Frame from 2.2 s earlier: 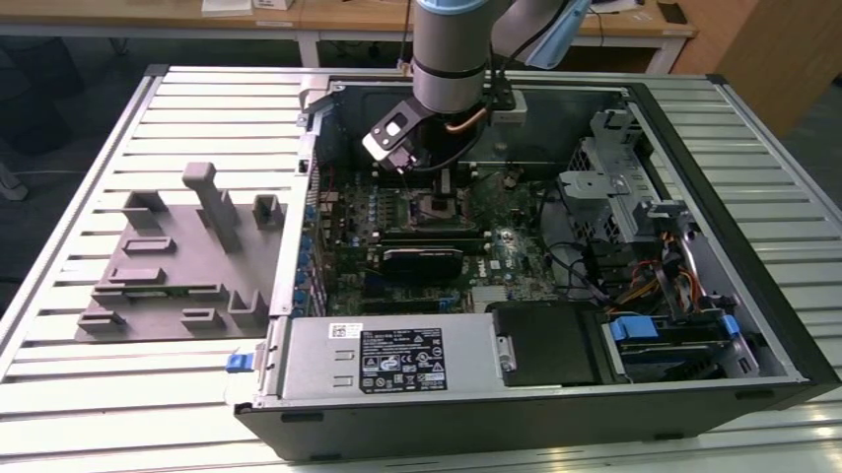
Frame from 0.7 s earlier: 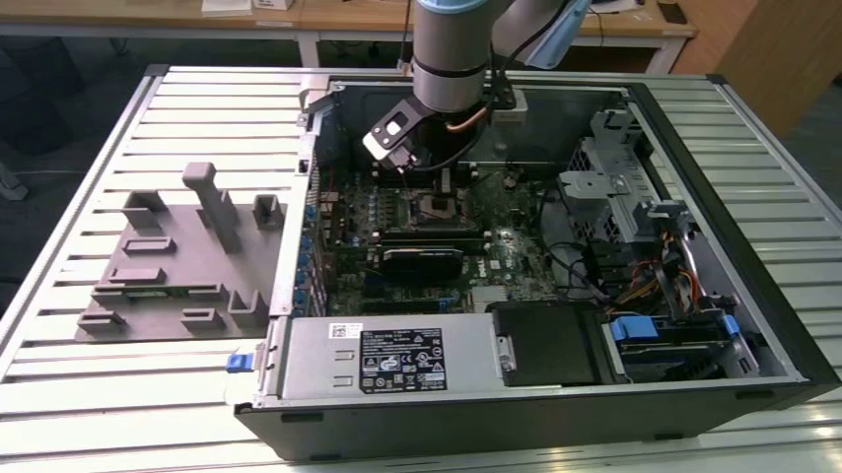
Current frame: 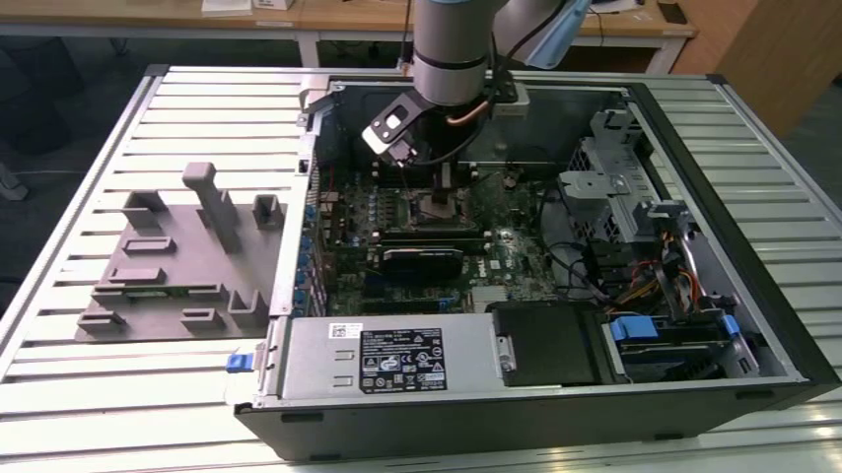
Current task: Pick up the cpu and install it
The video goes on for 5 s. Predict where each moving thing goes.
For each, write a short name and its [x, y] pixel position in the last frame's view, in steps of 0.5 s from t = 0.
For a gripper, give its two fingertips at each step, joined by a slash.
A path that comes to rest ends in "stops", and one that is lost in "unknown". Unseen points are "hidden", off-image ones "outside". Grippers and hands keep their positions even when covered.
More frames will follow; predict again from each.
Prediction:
gripper: [439, 202]/[439, 202] [441, 194]/[440, 194] [442, 186]/[442, 186] [443, 179]/[443, 179] [443, 176]/[443, 175] [443, 174]/[443, 174] [444, 174]/[444, 174] [444, 174]/[444, 174] [449, 174]/[449, 174] [455, 174]/[455, 174] [461, 174]/[461, 173]

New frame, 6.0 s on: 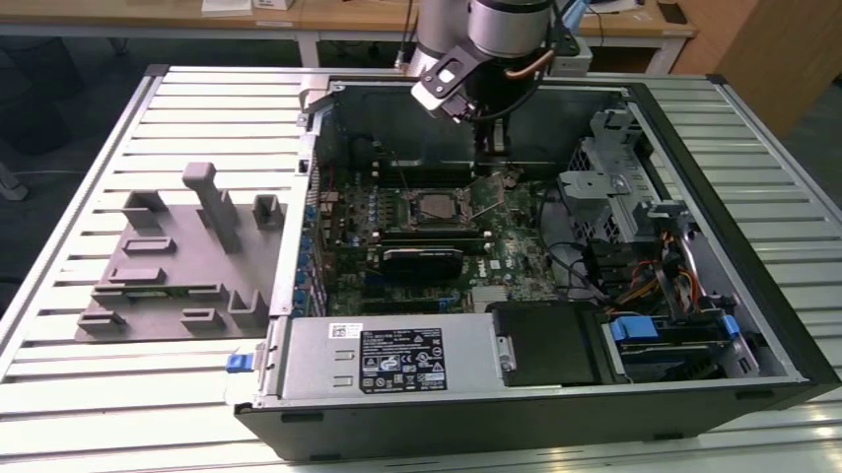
gripper: [483, 174]/[482, 173] [490, 174]/[490, 173] [498, 173]/[498, 173] [508, 173]/[508, 173] [516, 173]/[516, 173] [516, 174]/[516, 174] [515, 178]/[515, 178] [515, 181]/[515, 181] [514, 185]/[514, 185] stops

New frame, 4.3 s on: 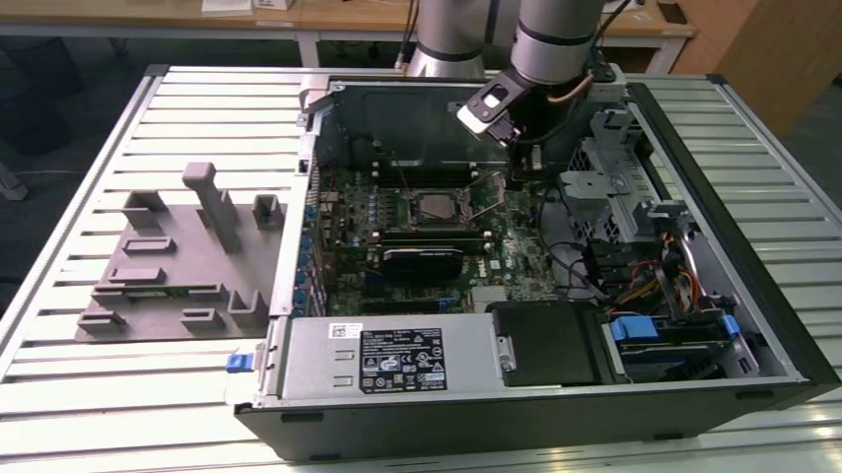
metal CPU socket retention bracket: [484, 197] [484, 197] [483, 196] [480, 194] [474, 193] [468, 191] [462, 191] [457, 191] [455, 191] [453, 192] [444, 199]
gripper: [514, 188]/[514, 188] [513, 190]/[513, 189] [510, 190]/[510, 190] [502, 190]/[502, 190] [492, 190]/[492, 190] [481, 190]/[481, 189] [469, 189]/[469, 189] [462, 189]/[462, 189] [462, 189]/[462, 189] [456, 192]/[456, 191] [450, 194]/[450, 194]

